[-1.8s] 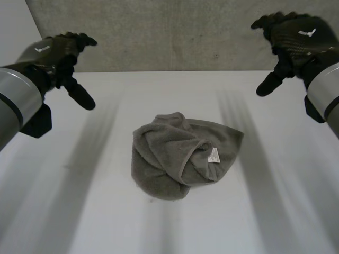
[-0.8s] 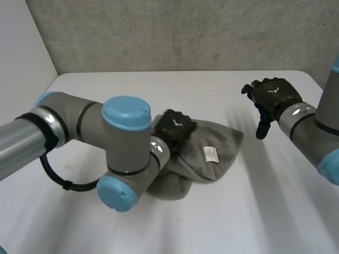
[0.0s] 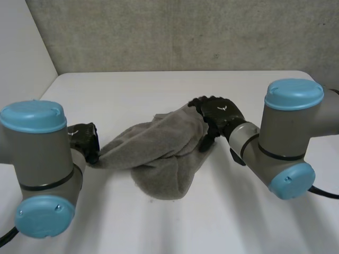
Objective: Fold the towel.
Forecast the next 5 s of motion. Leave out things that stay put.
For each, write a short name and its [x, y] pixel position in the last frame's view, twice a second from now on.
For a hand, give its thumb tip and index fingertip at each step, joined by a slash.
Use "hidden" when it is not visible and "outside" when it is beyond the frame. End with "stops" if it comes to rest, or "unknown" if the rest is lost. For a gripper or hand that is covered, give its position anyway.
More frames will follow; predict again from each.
gray towel: [160, 150] [157, 155] [164, 111] [181, 149] [190, 187] [189, 188] [189, 188] [190, 187] [191, 187] [191, 187] [190, 181]
left hand: [94, 161]/[97, 153] [90, 188]/[96, 173] [94, 103]/[97, 89] [118, 153]/[123, 121] [136, 209]/[152, 157] [123, 203]/[152, 154] [113, 201]/[147, 156] [114, 204]/[148, 159] [114, 206]/[148, 161] [114, 208]/[149, 163] [115, 213]/[150, 167]
right hand: [202, 150]/[189, 105] [183, 159]/[158, 123] [207, 90]/[191, 62] [229, 142]/[206, 107] [245, 184]/[217, 149] [242, 181]/[215, 154] [244, 174]/[221, 154] [245, 172]/[228, 148] [245, 175]/[229, 147] [245, 175]/[230, 148] [244, 153]/[237, 136]

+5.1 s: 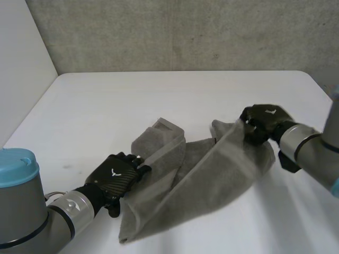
gray towel: [190, 176] [194, 177] [195, 177] [174, 121] [160, 91] [179, 67] [187, 73] [178, 123] [177, 129] [175, 126] [177, 126]
left hand: [115, 215]/[150, 169] [124, 204]/[151, 169] [138, 214]/[163, 184] [73, 104]/[91, 79] [37, 44]/[49, 26] [57, 49]/[66, 34] [73, 78]/[80, 65] [82, 144]/[90, 130] [86, 129]/[94, 117] [85, 109]/[92, 99] [85, 128]/[92, 118]
right hand: [249, 140]/[243, 123] [256, 149]/[251, 130] [257, 150]/[252, 132] [299, 73]/[293, 54] [327, 26]/[321, 8] [306, 38]/[299, 20] [287, 77]/[278, 57] [272, 158]/[258, 129] [219, 176]/[206, 131] [207, 162]/[202, 136] [249, 149]/[245, 137]

